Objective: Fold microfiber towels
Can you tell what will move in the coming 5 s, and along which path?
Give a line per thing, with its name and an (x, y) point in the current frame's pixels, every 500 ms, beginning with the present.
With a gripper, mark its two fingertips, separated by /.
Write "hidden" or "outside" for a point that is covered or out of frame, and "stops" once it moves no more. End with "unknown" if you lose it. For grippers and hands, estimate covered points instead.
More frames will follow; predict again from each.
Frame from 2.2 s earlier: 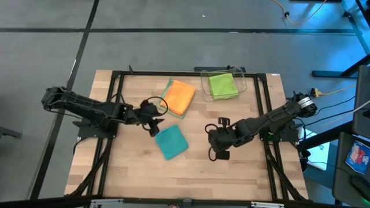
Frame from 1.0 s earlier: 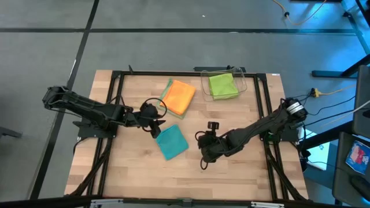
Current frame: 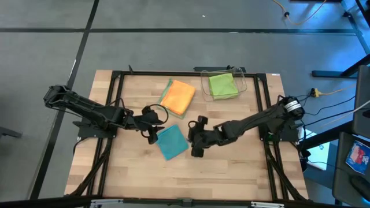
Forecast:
teal towel: (172, 142) (171, 142) (171, 142) (170, 142) (170, 138) (173, 121) (176, 92) (180, 80) (180, 82) (178, 88) (177, 94)
robot's left gripper: (164, 123)/(165, 128) (161, 128)/(162, 133) (162, 129)/(162, 133) (162, 129)/(162, 133) (162, 129)/(162, 133) (160, 132)/(161, 136) (156, 138)/(156, 143) stops
robot's right gripper: (188, 139)/(190, 129) (181, 156)/(179, 147) (179, 153)/(177, 145) (179, 149)/(178, 145) (177, 140)/(177, 140) (177, 121)/(177, 121) (178, 89)/(178, 89) (185, 75)/(185, 74) (185, 77)/(185, 77) (179, 89)/(179, 89) (173, 107)/(175, 104)

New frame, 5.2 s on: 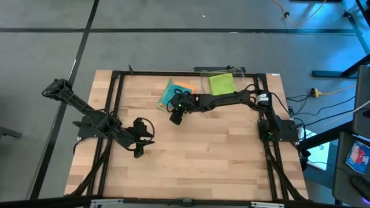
robot's left gripper: (155, 138)/(155, 142) (155, 138)/(155, 143) (158, 132)/(158, 138) (157, 125)/(159, 133) (159, 118)/(158, 128) (162, 104)/(159, 113) (163, 101)/(161, 110) stops
robot's right gripper: (172, 110)/(175, 105) (184, 112)/(186, 105) (191, 122)/(191, 114) (187, 118)/(189, 107) (187, 122)/(186, 109) (185, 116)/(183, 104) (193, 113)/(192, 101) (210, 115)/(210, 103) (194, 120)/(193, 109) (184, 116)/(183, 106) (184, 119)/(181, 109)

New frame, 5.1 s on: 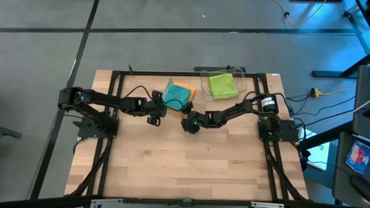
robot's left gripper: (164, 102)/(163, 110) (166, 106)/(163, 114) (164, 101)/(162, 109) (167, 106)/(164, 114) (167, 102)/(164, 112) (167, 110)/(164, 120) (167, 103)/(164, 114) (167, 101)/(163, 111) (167, 99)/(165, 109) (168, 100)/(166, 109) (168, 103)/(167, 108)
robot's right gripper: (184, 119)/(181, 110) (182, 117)/(180, 107) (182, 117)/(180, 107) (182, 117)/(180, 107) (182, 118)/(180, 107) (182, 118)/(180, 107) (182, 118)/(180, 107) (182, 117)/(180, 107) (182, 117)/(180, 107) (182, 114)/(181, 103) (181, 111)/(181, 104)

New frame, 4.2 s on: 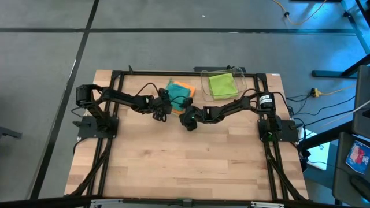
teal towel: (177, 96) (177, 96) (176, 96) (176, 95) (176, 96) (188, 83) (202, 70) (215, 61) (219, 56) (218, 57) (219, 69)
orange towel: (179, 97) (179, 97) (179, 96) (179, 95) (178, 98) (189, 86) (203, 74) (216, 64) (220, 59) (219, 61) (219, 73)
pale green towel: (177, 99) (177, 98) (177, 98) (177, 96) (177, 99) (188, 89) (202, 79) (215, 72) (219, 69) (218, 70) (219, 80)
robot's left gripper: (168, 99)/(165, 109) (167, 102)/(166, 109) (168, 104)/(167, 107) (168, 103)/(168, 103) (168, 100)/(168, 101) (178, 86)/(178, 87) (193, 79)/(193, 79) (208, 62)/(208, 62) (214, 60)/(214, 60) (216, 59)/(216, 59) (216, 73)/(216, 73)
robot's right gripper: (182, 116)/(181, 105) (182, 112)/(182, 104) (181, 109)/(181, 105) (180, 106)/(180, 105) (180, 106)/(180, 105) (190, 94)/(190, 93) (205, 82)/(205, 80) (223, 64)/(223, 62) (228, 63)/(228, 61) (231, 57)/(231, 56) (230, 71)/(231, 70)

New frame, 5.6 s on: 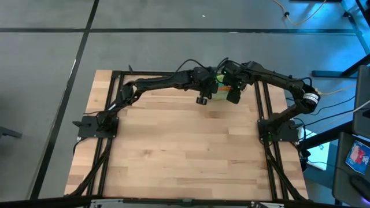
robot's left gripper: (214, 86)/(213, 91) (202, 77)/(200, 85) (175, 91)/(175, 99) (183, 69)/(183, 76) (175, 62)/(178, 68) (175, 60)/(178, 67) (175, 60)/(178, 67) (175, 60)/(178, 67) (175, 60)/(178, 67) (175, 61)/(178, 67) (177, 63)/(180, 69)
robot's right gripper: (234, 92)/(237, 86) (239, 99)/(243, 93) (239, 110)/(244, 104) (229, 111)/(233, 104) (230, 97)/(236, 89) (230, 95)/(239, 86) (226, 102)/(233, 88) (226, 100)/(228, 86) (224, 95)/(225, 81) (224, 93)/(226, 79) (222, 95)/(223, 82)

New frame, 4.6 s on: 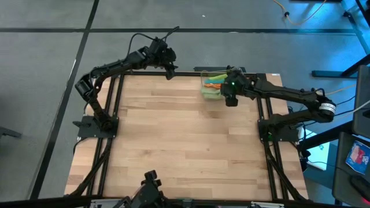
teal towel: (217, 82) (217, 83) (218, 82) (219, 80) (220, 74) (222, 62) (223, 61) (221, 75) (222, 81) stops
orange towel: (217, 86) (217, 87) (218, 86) (218, 84) (219, 78) (222, 66) (223, 64) (224, 75) (224, 80) stops
pale green towel: (217, 91) (217, 91) (217, 91) (218, 90) (219, 84) (221, 72) (222, 69) (221, 79) (222, 83) stops
robot's right gripper: (224, 93)/(225, 79) (223, 95)/(223, 83) (223, 91)/(223, 89) (226, 87)/(226, 86) (225, 80)/(225, 79) (230, 59)/(231, 58) (229, 67)/(229, 66) (225, 85)/(225, 84) (227, 92)/(227, 90) (230, 91)/(231, 82) (236, 96)/(239, 87)

